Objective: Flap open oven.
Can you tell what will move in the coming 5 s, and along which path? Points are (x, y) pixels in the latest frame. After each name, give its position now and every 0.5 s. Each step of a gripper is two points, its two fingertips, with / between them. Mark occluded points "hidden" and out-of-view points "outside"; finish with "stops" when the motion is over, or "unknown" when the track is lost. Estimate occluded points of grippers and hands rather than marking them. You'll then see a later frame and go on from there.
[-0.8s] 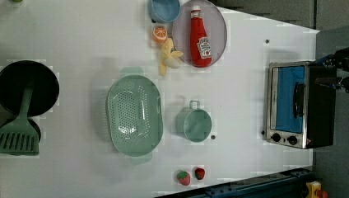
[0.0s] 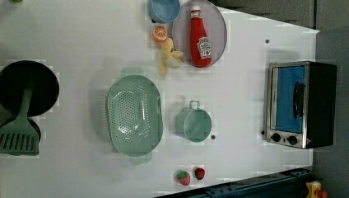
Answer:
blue oven door with black handle: (288, 100) (288, 100) (288, 100) (288, 100) (288, 100) (288, 100) (288, 100) (286, 100) (273, 99) (265, 98) (261, 98)
black robot gripper: outside outside (334, 114)/(336, 115) (324, 109)/(326, 110) (312, 103)/(314, 105) (301, 101)/(303, 103) (298, 101)/(300, 102) (292, 99)/(294, 100) (265, 97)/(267, 99) (254, 96)/(256, 98) (251, 95)/(253, 97)

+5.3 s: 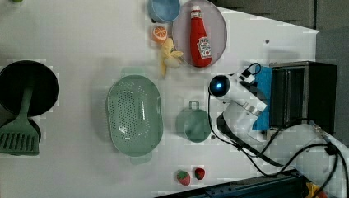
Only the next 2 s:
black robot gripper: (252, 93)/(255, 95) (240, 86)/(242, 88) (257, 74)/(260, 75) (283, 84)/(285, 82) (297, 90)/(297, 86)

